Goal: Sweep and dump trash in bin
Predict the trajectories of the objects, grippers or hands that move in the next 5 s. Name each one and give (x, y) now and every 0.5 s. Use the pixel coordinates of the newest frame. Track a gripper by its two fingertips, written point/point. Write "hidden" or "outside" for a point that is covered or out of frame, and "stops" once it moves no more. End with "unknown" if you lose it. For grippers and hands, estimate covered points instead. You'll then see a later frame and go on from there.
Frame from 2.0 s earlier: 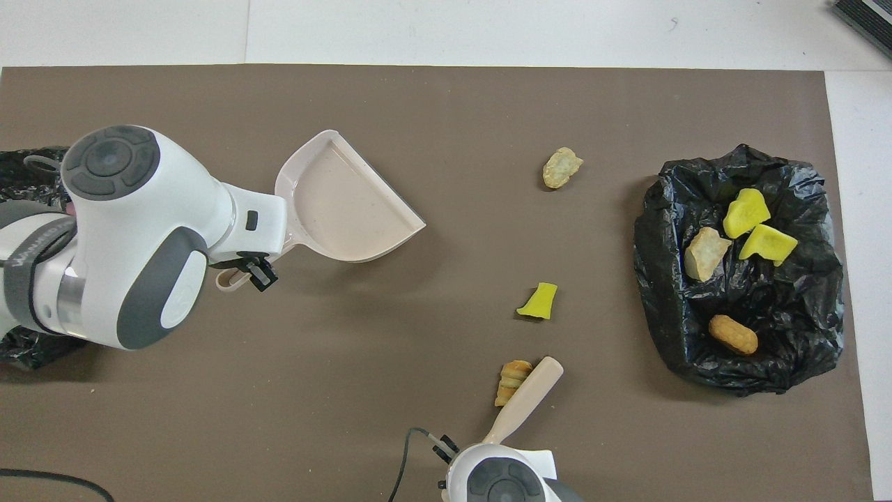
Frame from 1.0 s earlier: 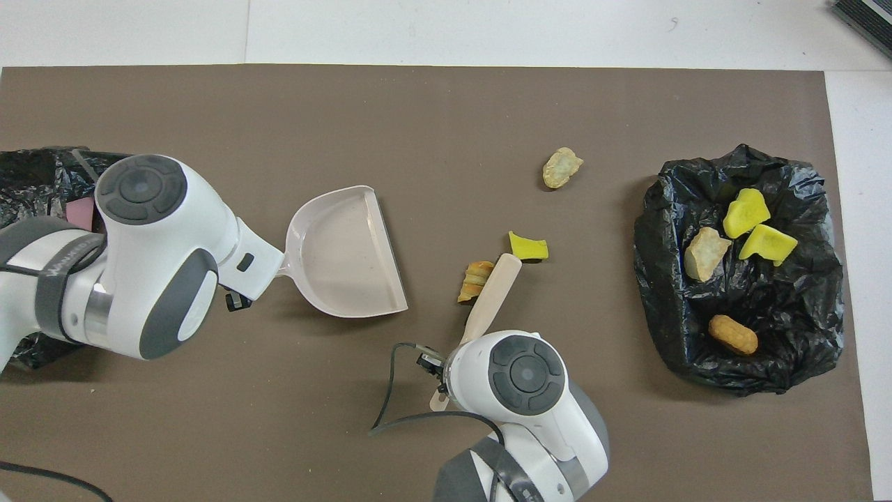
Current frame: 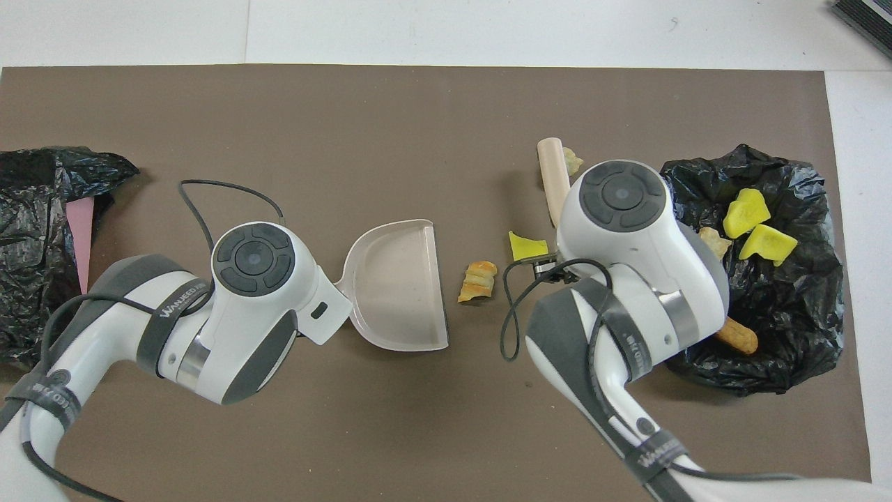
beige dustpan: (383, 287) (391, 291) (398, 292) (403, 292) (408, 294) (412, 295) (398, 276) (360, 240) (296, 210) (225, 191) (138, 202)
beige hand brush: (564, 209) (596, 182) (604, 184) (581, 221) (527, 274) (465, 304) (443, 316) (430, 344) (413, 381) (394, 417) (396, 435)
yellow scrap: (527, 247) (527, 247) (527, 247) (522, 254) (492, 279) (429, 300) (395, 279) (351, 242) (286, 213) (216, 195) (132, 203)
orange-brown pastry piece: (478, 282) (478, 282) (478, 282) (478, 282) (461, 296) (421, 324) (404, 308) (363, 275) (298, 248) (229, 233) (142, 244)
pale tan lump: (562, 167) (562, 167) (559, 175) (542, 203) (495, 252) (432, 270) (400, 247) (360, 207) (297, 176) (228, 155) (152, 162)
robot's left gripper: (303, 303)/(302, 285) (314, 311)/(312, 293) (315, 311)/(313, 293) (327, 322)/(323, 304) (328, 324)/(324, 306) (341, 328)/(338, 311) (329, 309)/(326, 292) (280, 265)/(276, 247) (207, 236)/(203, 217) (120, 220)/(117, 200) (20, 221)/(19, 200)
robot's right gripper: (587, 272)/(571, 274) (632, 226)/(618, 231) (638, 233)/(624, 239) (608, 280)/(595, 286) (557, 322)/(543, 325) (464, 381)/(448, 382) (459, 376)/(443, 375) (434, 418)/(417, 419) (435, 443)/(419, 444) (401, 494)/(385, 494) outside

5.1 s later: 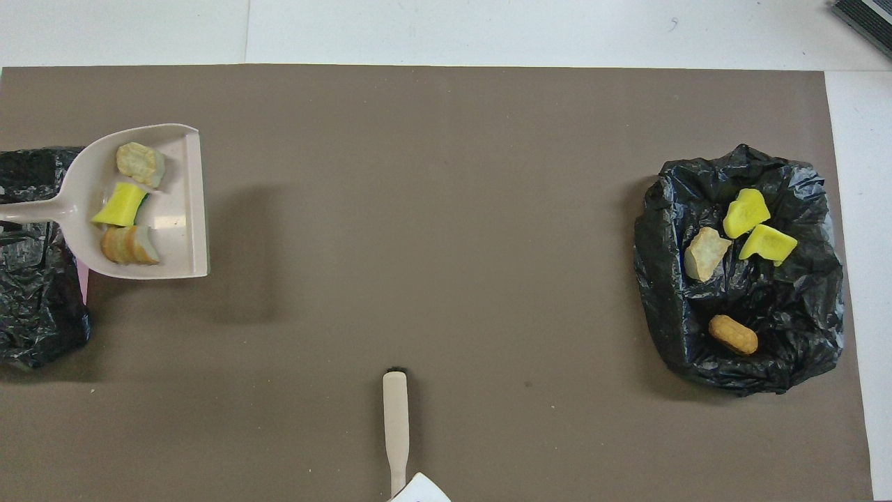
beige dustpan: (125, 204) (36, 223) hidden hidden hidden hidden (11, 264) (68, 206) (159, 194) (248, 188) (336, 196)
yellow scrap: (120, 205) (7, 224) hidden hidden (7, 224) (7, 224) (7, 224) hidden hidden hidden hidden
orange-brown pastry piece: (130, 245) (14, 267) hidden hidden (14, 258) (14, 258) (14, 258) (14, 258) hidden hidden hidden
pale tan lump: (141, 163) (16, 184) hidden hidden (6, 190) (4, 188) (3, 185) hidden hidden hidden hidden
robot's left gripper: (3, 226)/(3, 205) outside outside outside outside outside outside outside (49, 235)/(35, 215) (169, 254)/(151, 240) (300, 265)/(281, 257)
robot's right gripper: outside outside (431, 456)/(375, 451) (548, 359)/(485, 344) (702, 284)/(630, 270) (760, 261)/(681, 245) (772, 258)/(694, 241) (775, 268)/(697, 250) (771, 267)/(694, 250) (778, 265)/(700, 254) (781, 263)/(703, 254)

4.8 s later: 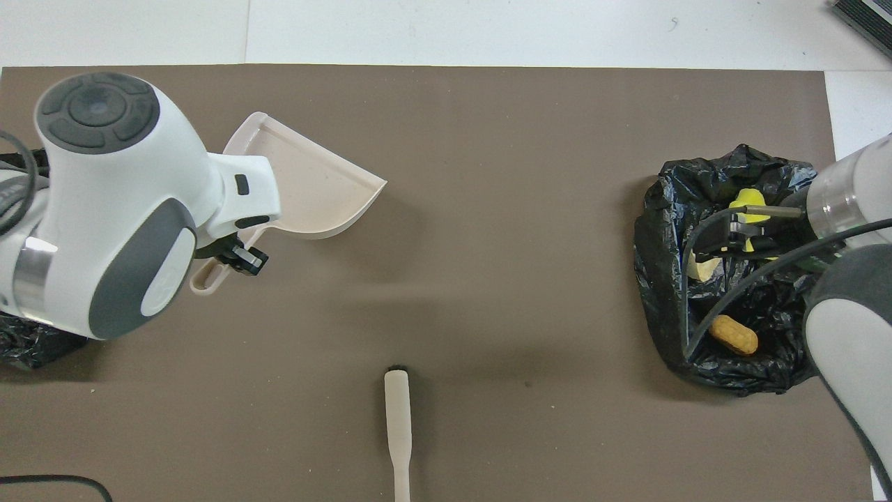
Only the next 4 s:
beige dustpan: (295, 188) (388, 205) (389, 224) stops
robot's left gripper: (240, 262)/(221, 251) (372, 279)/(354, 275) (381, 273)/(339, 271) (284, 207)/(218, 214) (176, 193)/(108, 203) (86, 213)/(13, 211) (50, 225)/outside (48, 242)/outside (60, 240)/outside
robot's right gripper: (778, 264)/(701, 254) (792, 262)/(715, 251) (799, 261)/(722, 250) stops

